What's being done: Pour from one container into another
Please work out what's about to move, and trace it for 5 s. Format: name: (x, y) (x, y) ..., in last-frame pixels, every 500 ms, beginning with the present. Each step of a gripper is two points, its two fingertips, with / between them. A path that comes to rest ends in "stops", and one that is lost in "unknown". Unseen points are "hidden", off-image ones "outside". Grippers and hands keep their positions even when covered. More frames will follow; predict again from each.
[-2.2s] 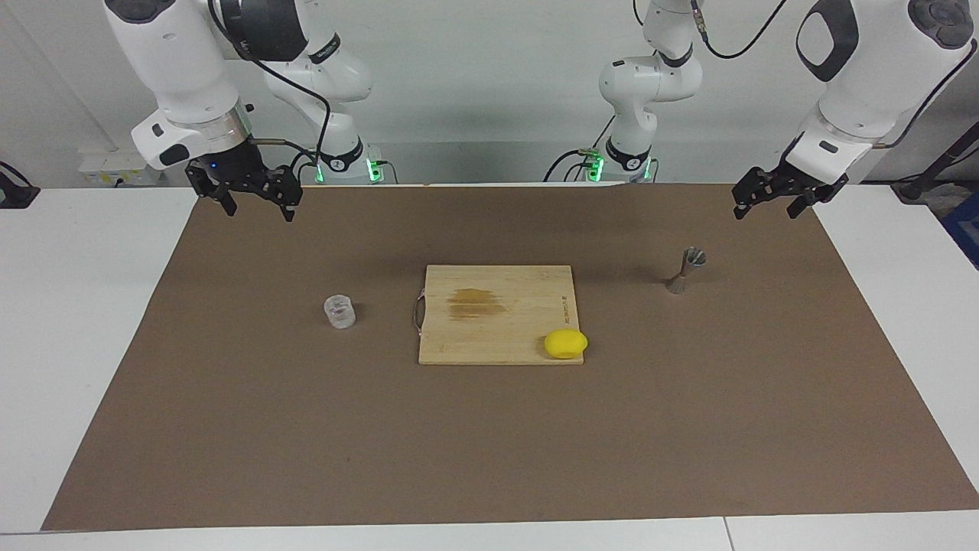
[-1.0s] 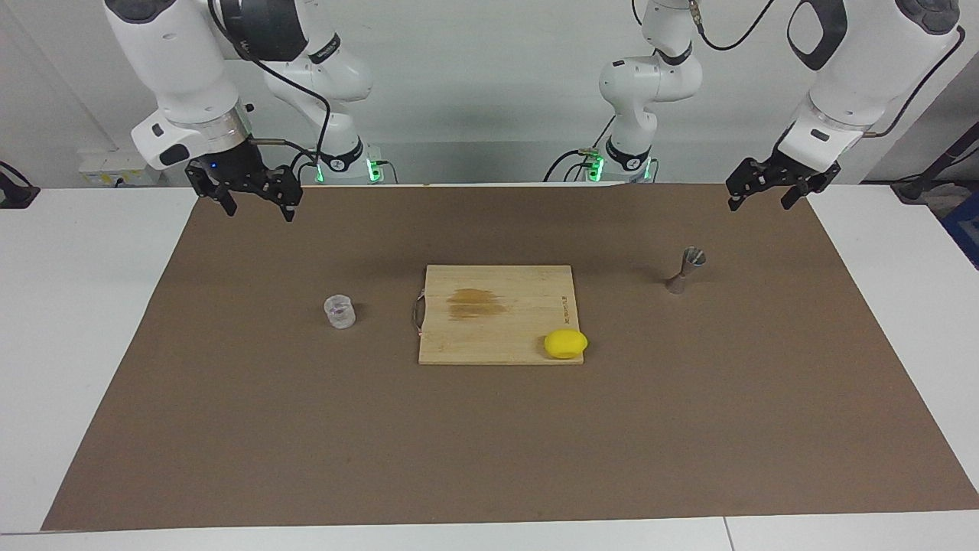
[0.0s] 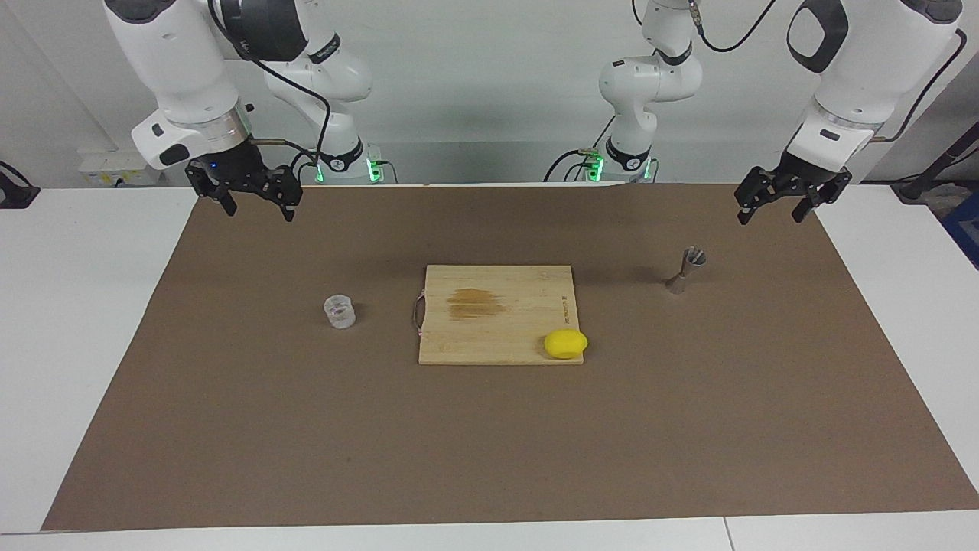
robot's left gripper: (747, 230)/(797, 227) (755, 260)/(805, 257) (743, 250)/(791, 247) (697, 226)/(744, 227) (725, 217)/(758, 235) (756, 215)/(772, 251) (749, 234)/(761, 276) (711, 235)/(724, 271) (691, 229)/(703, 263) (693, 231)/(706, 266) (693, 240)/(709, 274)
robot's right gripper: (235, 212)/(289, 217) (235, 212)/(289, 217) (235, 212)/(289, 217) (235, 212)/(289, 217) (235, 212)/(289, 217) (235, 212)/(289, 217) (235, 212)/(289, 217) (235, 212)/(289, 217) (235, 211)/(288, 218) (241, 213)/(288, 228) (254, 220)/(291, 240)

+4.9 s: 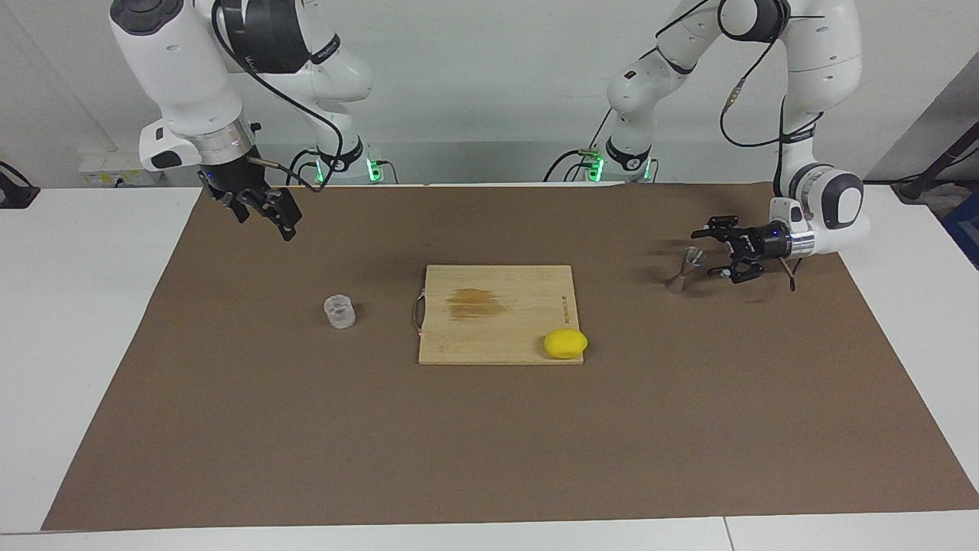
metal jigger: (685, 271) (685, 271) (685, 271) (685, 271) (685, 271) (684, 271) (661, 270) (605, 269) (548, 271) (472, 272) (471, 280)
robot's left gripper: (694, 239)/(710, 273) (685, 243)/(702, 277) (685, 243)/(701, 277) (685, 243)/(700, 275) (685, 250)/(693, 269) (683, 251)/(691, 270) (656, 250)/(662, 271) (600, 245)/(603, 267) (529, 253)/(534, 276) (461, 251)/(467, 272) (460, 259)/(467, 279)
robot's right gripper: (251, 220)/(291, 238) (260, 223)/(289, 248) (273, 244)/(281, 277) (280, 273)/(273, 313) (299, 290)/(282, 327) (320, 299)/(296, 330) (360, 306)/(334, 334) (363, 306)/(337, 334) (362, 308)/(338, 334) (360, 313)/(343, 333) (358, 318)/(347, 330)

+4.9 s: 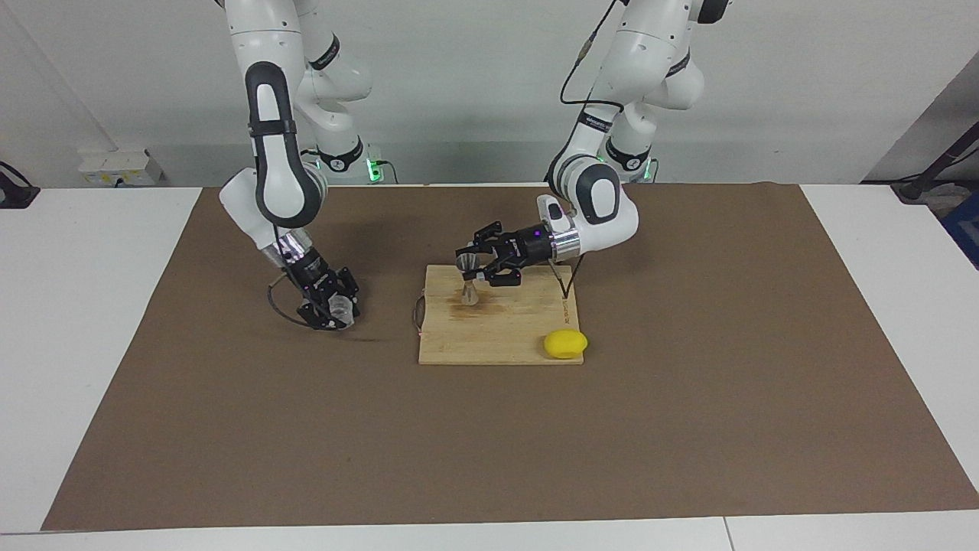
small clear cup: (341, 309) (341, 309) (342, 308) (346, 305) (362, 302) (381, 293) (395, 277) (408, 264) (416, 263) (428, 268) (436, 270)
robot's left gripper: (459, 257)/(465, 277) (463, 263)/(470, 281) (459, 260)/(467, 279) (468, 262)/(481, 289) (502, 265)/(521, 298) (568, 257)/(588, 287) (648, 247)/(663, 275) (732, 230)/(746, 260) (758, 220)/(776, 258) (752, 221)/(782, 257) (763, 203)/(804, 233)
robot's right gripper: (358, 317)/(347, 331) (358, 318)/(347, 330) (356, 316)/(345, 329) (363, 313)/(352, 326) (382, 310)/(372, 323) (399, 304)/(389, 319) (416, 282)/(410, 297) (421, 265)/(421, 280) (425, 266)/(427, 281) (441, 269)/(446, 283) (447, 269)/(454, 283)

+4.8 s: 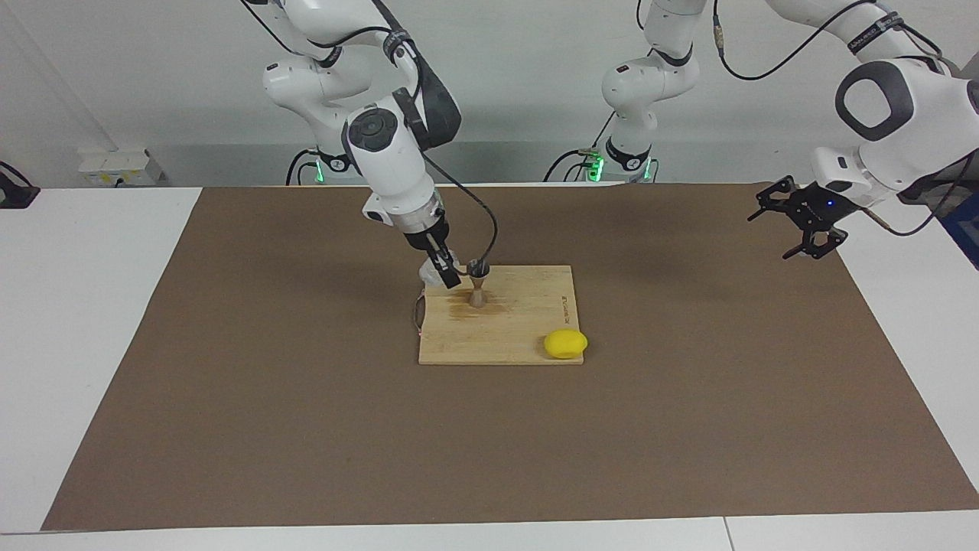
small clear cup: (434, 271) (440, 268) (449, 264) (450, 263) (450, 263) (450, 265) (449, 267) (439, 270) (401, 278) (339, 287) (306, 294)
robot's left gripper: (756, 214)/(793, 246) (772, 198)/(819, 219) (755, 204)/(804, 212) (732, 203)/(784, 211) (734, 221)/(784, 226) (732, 222)/(780, 222) (733, 219)/(781, 217) stops
robot's right gripper: (447, 269)/(453, 283) (449, 268)/(457, 281) (455, 265)/(465, 278) (455, 265)/(465, 278) (455, 266)/(465, 278) (458, 265)/(467, 278) (461, 264)/(468, 278) (451, 270)/(455, 286) (411, 286)/(412, 303) (353, 290)/(352, 306) (319, 296)/(318, 311)

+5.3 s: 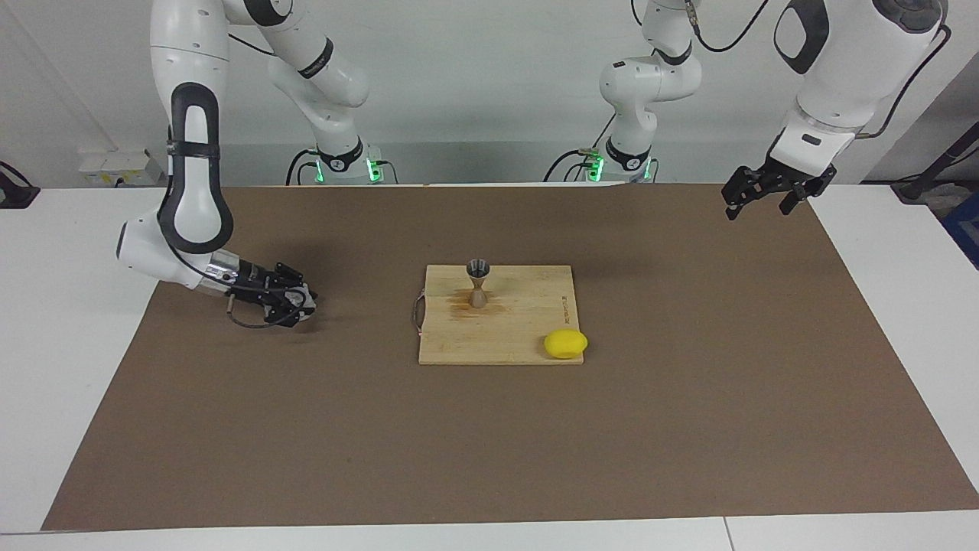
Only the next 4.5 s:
robot's right gripper: (317, 299)/(316, 314) (315, 291)/(313, 320) (306, 283)/(300, 317) (298, 265)/(311, 293) (299, 256)/(337, 270) (255, 241)/(304, 250) (238, 236)/(289, 245) (236, 232)/(288, 241) (229, 225)/(281, 234) (235, 220)/(288, 227)

